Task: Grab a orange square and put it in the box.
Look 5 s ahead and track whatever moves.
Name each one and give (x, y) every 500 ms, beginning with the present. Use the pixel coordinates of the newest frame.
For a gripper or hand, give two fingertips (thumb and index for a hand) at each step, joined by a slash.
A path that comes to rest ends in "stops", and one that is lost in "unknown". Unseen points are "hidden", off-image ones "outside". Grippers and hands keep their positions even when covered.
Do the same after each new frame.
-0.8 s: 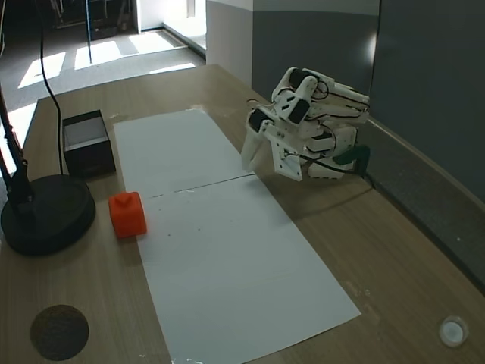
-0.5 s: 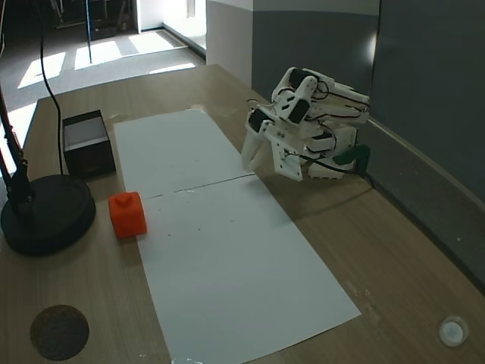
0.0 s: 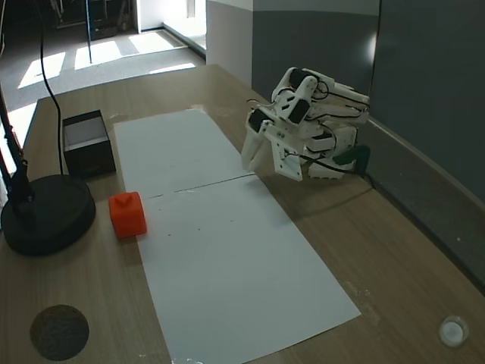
orange block: (127, 215) (127, 215) (127, 215) (127, 215) (127, 215) (127, 215) (125, 207) (118, 184) (111, 162) (93, 76) (90, 102)
white robot gripper: (245, 168)/(249, 171) (245, 168)/(249, 171) (245, 168)/(249, 171) (227, 170)/(237, 172) (182, 173)/(207, 175) (137, 176)/(177, 177) (108, 176)/(153, 177) (101, 170)/(138, 171) (94, 164)/(124, 166) (83, 67)/(103, 85) (79, 93)/(100, 111)
bystander's hand: outside outside outside outside outside outside (22, 11)/(26, 15) (19, 20)/(22, 22) (15, 29)/(19, 30) outside outside

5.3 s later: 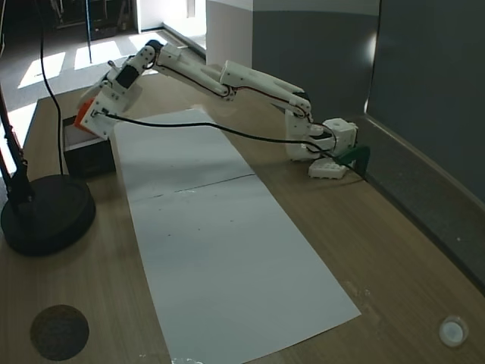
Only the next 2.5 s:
orange block: (90, 117) (87, 150) stops
white robot gripper: (78, 107)/(100, 125) (80, 108)/(99, 124) (148, 54)/(153, 58) (225, 34)/(227, 38) (241, 77)/(243, 83) (236, 135)/(240, 140)

